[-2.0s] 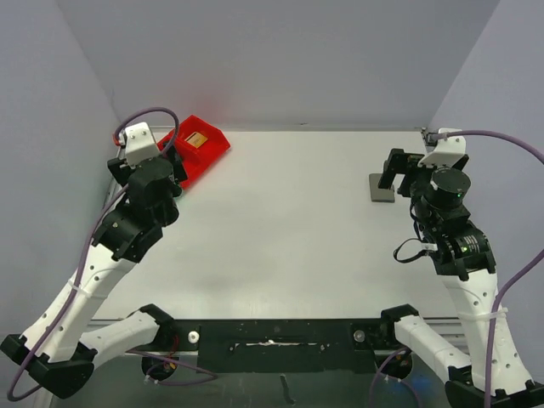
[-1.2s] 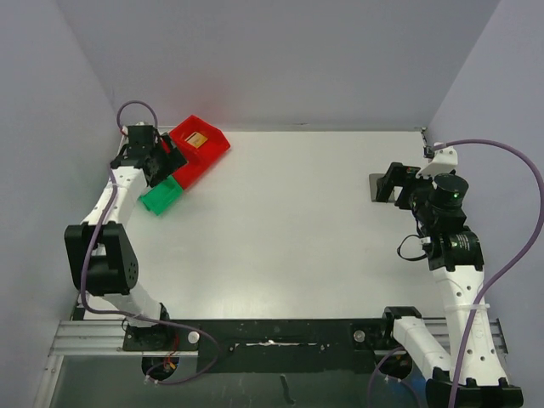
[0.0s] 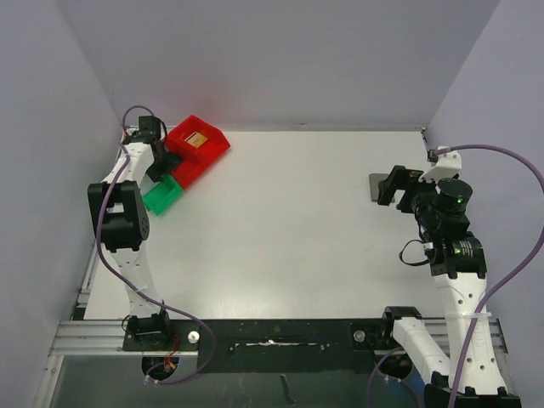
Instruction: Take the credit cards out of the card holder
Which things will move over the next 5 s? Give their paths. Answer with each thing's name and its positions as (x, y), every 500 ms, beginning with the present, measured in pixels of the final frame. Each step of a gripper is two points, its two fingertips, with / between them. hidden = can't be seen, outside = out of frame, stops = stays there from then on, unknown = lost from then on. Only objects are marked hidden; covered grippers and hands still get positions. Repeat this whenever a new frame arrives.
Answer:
green and red three-bin tray: (181, 166) (206, 171) (230, 176) (255, 182) (263, 188) (271, 194) (275, 197) stops
grey card holder: (382, 188) (382, 188) (382, 188) (382, 188) (382, 188) (382, 188) (376, 207) (365, 243) (347, 268) (330, 269) (318, 269)
gold card: (196, 139) (227, 150) (258, 161) (289, 171) (298, 178) (306, 185) (309, 188) stops
black card: (175, 161) (201, 166) (227, 171) (253, 177) (261, 183) (269, 189) (272, 191) stops
silver card: (150, 183) hidden hidden hidden hidden hidden hidden (236, 196) stops
robot's left gripper: (164, 178)/(173, 172) (167, 177)/(172, 174) (191, 181)/(195, 179) (236, 189)/(240, 188) (253, 204)/(258, 203) (249, 209)/(265, 206) (234, 206)/(253, 201) (236, 217)/(254, 212) (245, 221)/(263, 216) (253, 223)/(270, 219) (254, 230)/(272, 225)
robot's right gripper: (381, 182)/(414, 186) (383, 183)/(415, 189) (389, 187)/(420, 196) (398, 198)/(428, 211) (408, 183)/(433, 200) (394, 168)/(411, 181) (377, 176)/(389, 182) (355, 228)/(368, 233) (351, 236)/(370, 245) (322, 259)/(338, 267) (316, 250)/(330, 254)

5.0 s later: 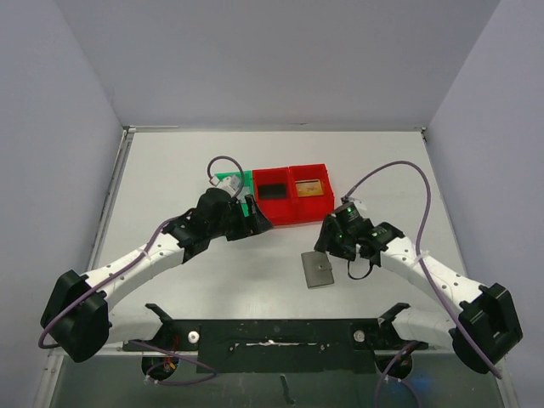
grey card holder: (318, 269) (318, 269) (318, 269) (318, 269) (319, 269) (317, 269) (311, 266) (299, 263) (290, 266) (306, 251) (306, 251)
robot's left gripper: (254, 230)/(272, 225) (253, 229)/(271, 224) (256, 234)/(273, 229) (275, 258)/(292, 256) (297, 263)/(313, 262) (294, 263)/(311, 262) (291, 254)/(308, 253) (256, 233)/(275, 228) (244, 231)/(263, 224) (273, 243)/(292, 240) (287, 241)/(304, 240)
robot's right gripper: (316, 249)/(331, 253) (316, 262)/(327, 263) (318, 264)/(323, 264) (321, 262)/(322, 263) (333, 260)/(335, 261) (339, 260)/(348, 265) (338, 264)/(338, 264) (301, 251)/(301, 251) (305, 241)/(305, 241) (331, 267)/(332, 267) (331, 266)/(331, 266)

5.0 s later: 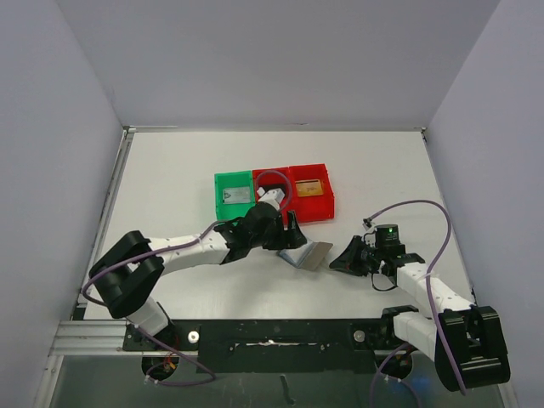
grey card holder: (306, 251) (306, 251) (306, 251) (306, 252) (298, 264) (283, 279) (283, 278) (283, 279) (285, 280) (283, 280) (276, 281)
robot's left gripper: (288, 240)/(306, 240) (288, 247)/(300, 247) (300, 250)/(305, 250) (307, 254)/(314, 254) (309, 267)/(309, 267) (302, 279)/(302, 279) (297, 276)/(303, 276) (293, 281)/(298, 281) (276, 268)/(284, 268) (254, 281)/(256, 281) (246, 285)/(247, 284)
robot's right gripper: (331, 266)/(331, 266) (331, 266)/(332, 267) (331, 267)/(332, 267) (331, 267)/(331, 267) (324, 271)/(324, 271) (311, 268)/(318, 270) (312, 249)/(319, 252) (295, 262)/(297, 263) (295, 268)/(301, 269) (273, 269)/(287, 268) (250, 270)/(271, 267)

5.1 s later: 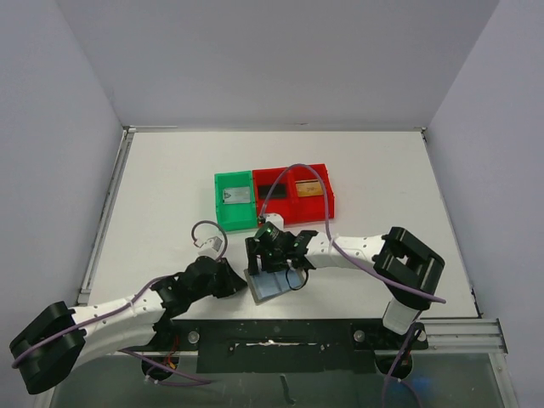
robot's left gripper: (246, 284)/(247, 283) (245, 283)/(246, 283) (245, 270)/(248, 269) (264, 270)/(269, 269) (264, 282)/(271, 280) (271, 282)/(279, 280) (284, 284)/(291, 283) (282, 287)/(288, 286) (255, 272)/(263, 271) (236, 271)/(246, 268) (235, 273)/(245, 271)
robot's right gripper: (250, 270)/(271, 267) (258, 270)/(269, 268) (267, 268)/(273, 269) (273, 269)/(277, 270) (273, 268)/(278, 270) (275, 264)/(285, 268) (295, 244)/(305, 248) (286, 258)/(292, 260) (265, 261)/(275, 261) (256, 268)/(271, 268) (250, 271)/(268, 271)

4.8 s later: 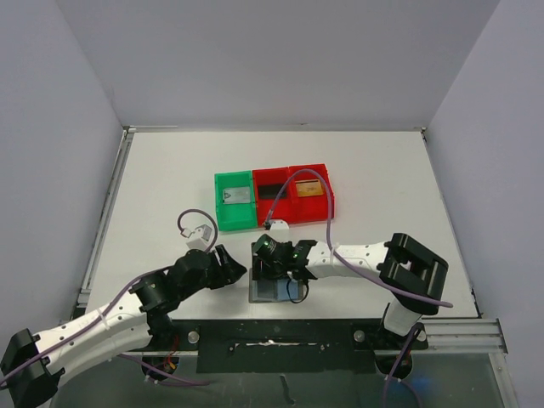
dark grey card: (265, 286) (266, 283) (265, 283) (264, 282) (264, 282) (267, 281) (273, 280) (276, 280) stops
robot's left gripper: (235, 272)/(245, 269) (236, 274)/(246, 271) (247, 274)/(255, 272) (255, 273)/(260, 271) (250, 281)/(255, 278) (256, 293)/(263, 292) (263, 289)/(270, 288) (275, 287)/(282, 286) (261, 270)/(268, 270) (264, 281)/(272, 281) (264, 279)/(273, 279)
robot's right gripper: (255, 273)/(272, 272) (251, 270)/(269, 270) (252, 269)/(266, 270) (254, 269)/(267, 270) (252, 267)/(264, 269) (252, 267)/(264, 269) (251, 266)/(267, 268) (277, 252)/(291, 254) (280, 267)/(286, 268) (283, 275)/(288, 276) (283, 274)/(288, 276)

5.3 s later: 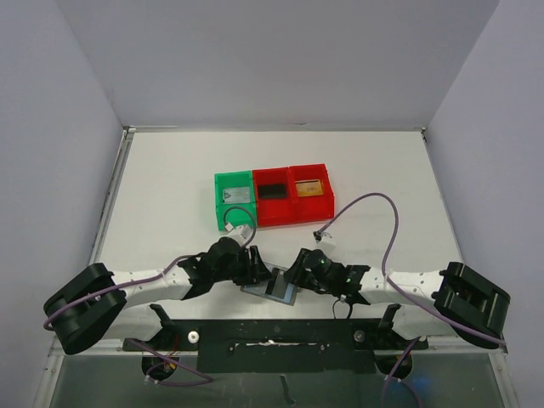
robot's left gripper: (262, 277)/(271, 277) (259, 276)/(269, 275) (262, 275)/(270, 274) (268, 282)/(272, 281) (271, 285)/(273, 285) (271, 286)/(272, 285) (268, 285)/(273, 284) (269, 285)/(275, 283) (268, 287)/(269, 286) (265, 283)/(265, 283) (265, 283)/(265, 283)

